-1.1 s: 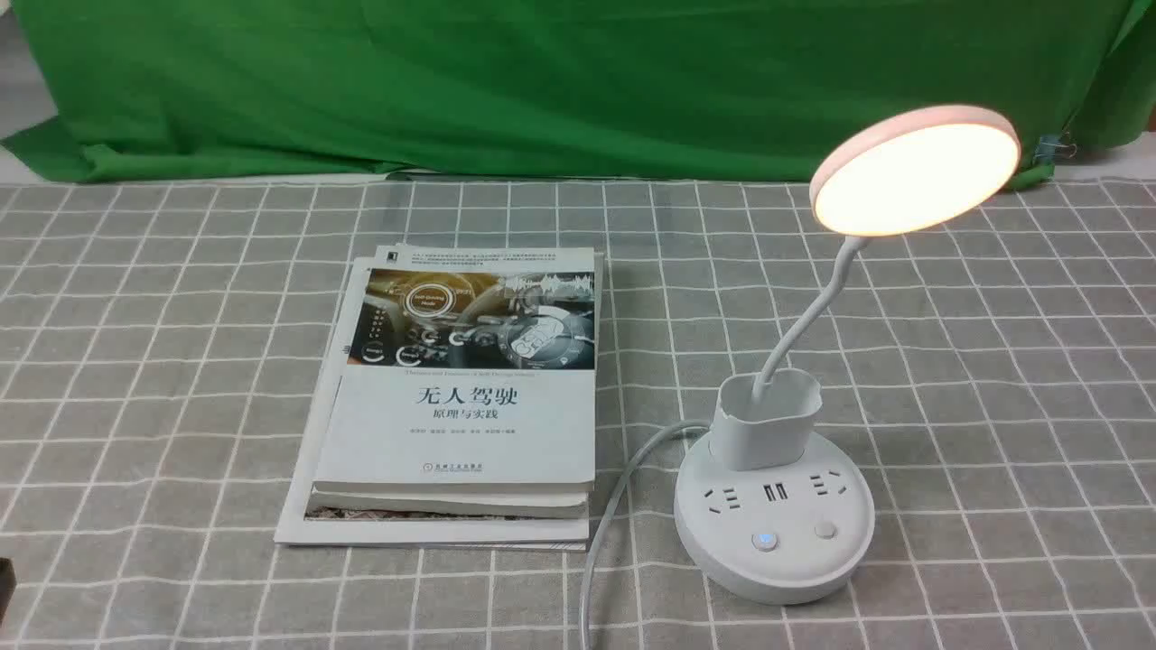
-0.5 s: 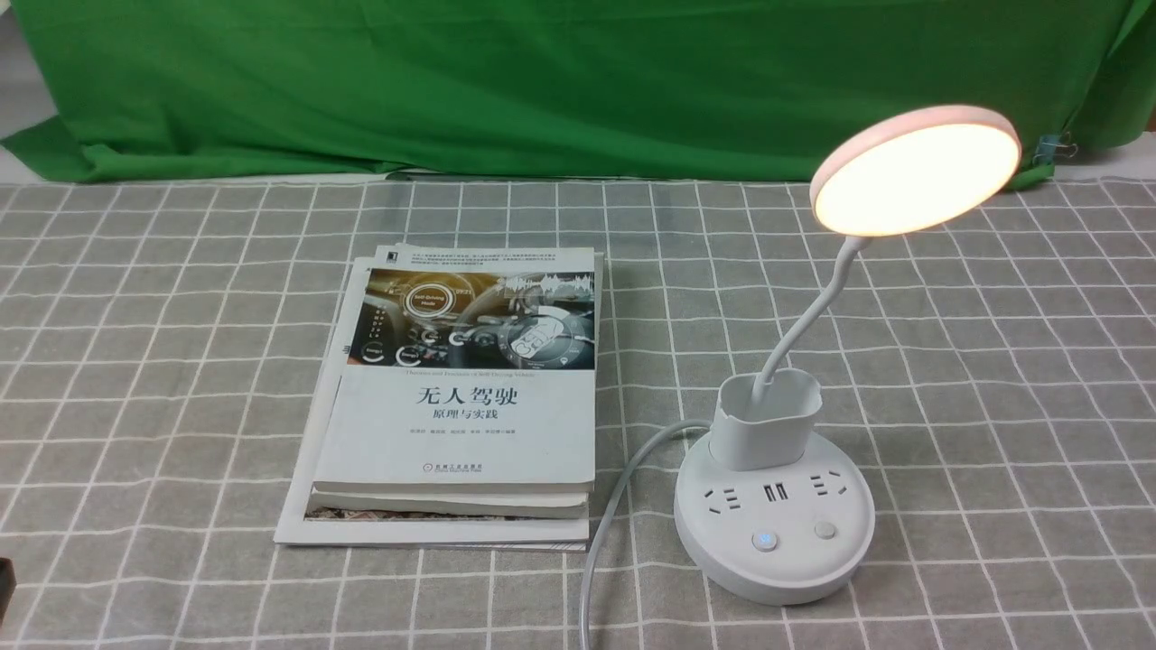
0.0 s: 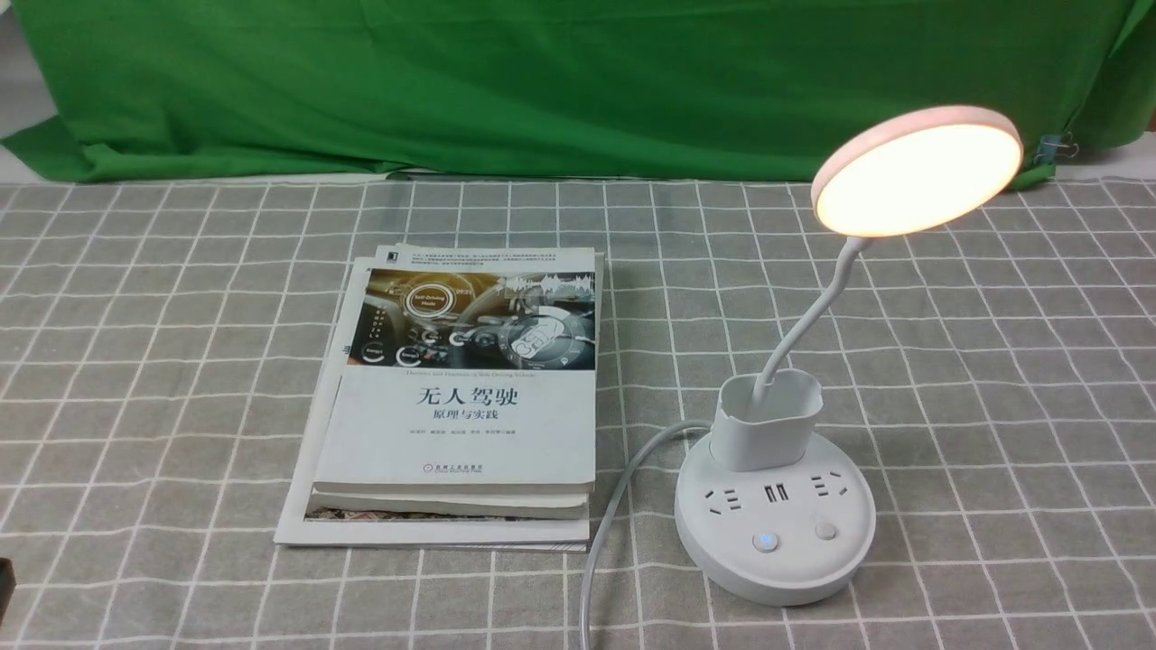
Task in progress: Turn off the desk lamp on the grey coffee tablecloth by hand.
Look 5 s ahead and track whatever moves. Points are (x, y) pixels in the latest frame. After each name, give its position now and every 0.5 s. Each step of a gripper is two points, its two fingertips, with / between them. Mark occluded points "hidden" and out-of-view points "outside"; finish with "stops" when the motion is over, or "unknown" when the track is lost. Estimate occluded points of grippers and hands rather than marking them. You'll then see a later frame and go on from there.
robot's right gripper: outside outside outside (895, 614)/(901, 611) (828, 505)/(833, 503) (823, 527)/(828, 524) (819, 529)/(823, 527) (821, 523)/(825, 521) (820, 506)/(824, 504) (808, 513)/(813, 511) (812, 493)/(816, 491)

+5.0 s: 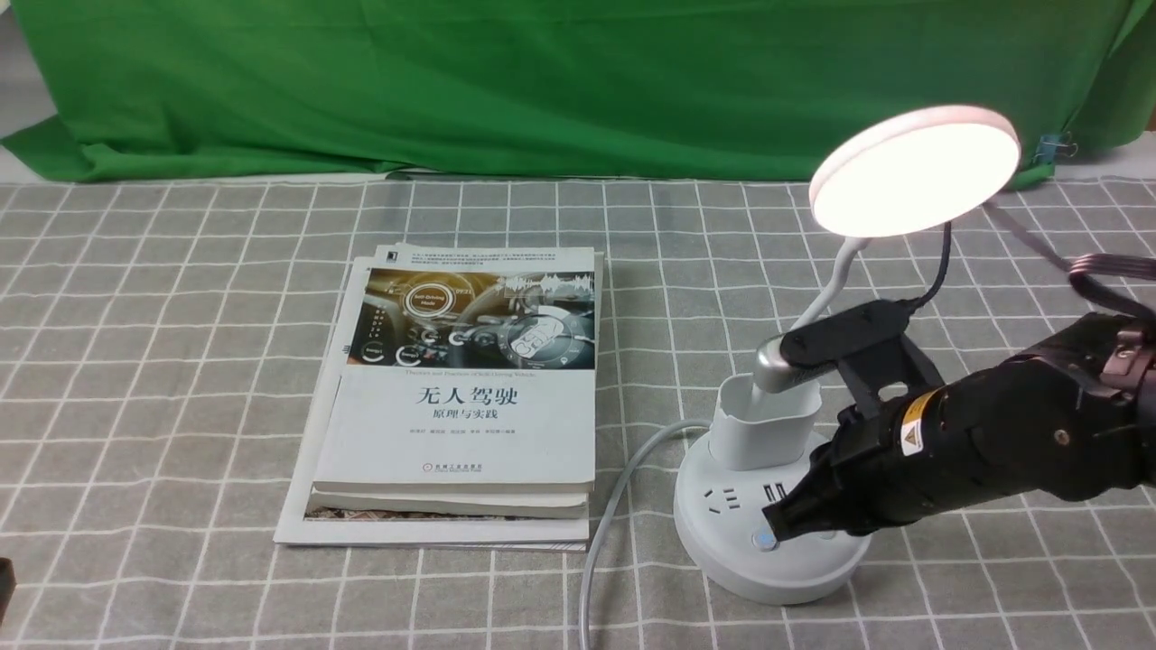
robot's right gripper: (812, 493)/(816, 491) (821, 526)/(826, 523) (825, 521)/(830, 518) (1005, 510)/(1009, 509) outside outside outside outside outside stops

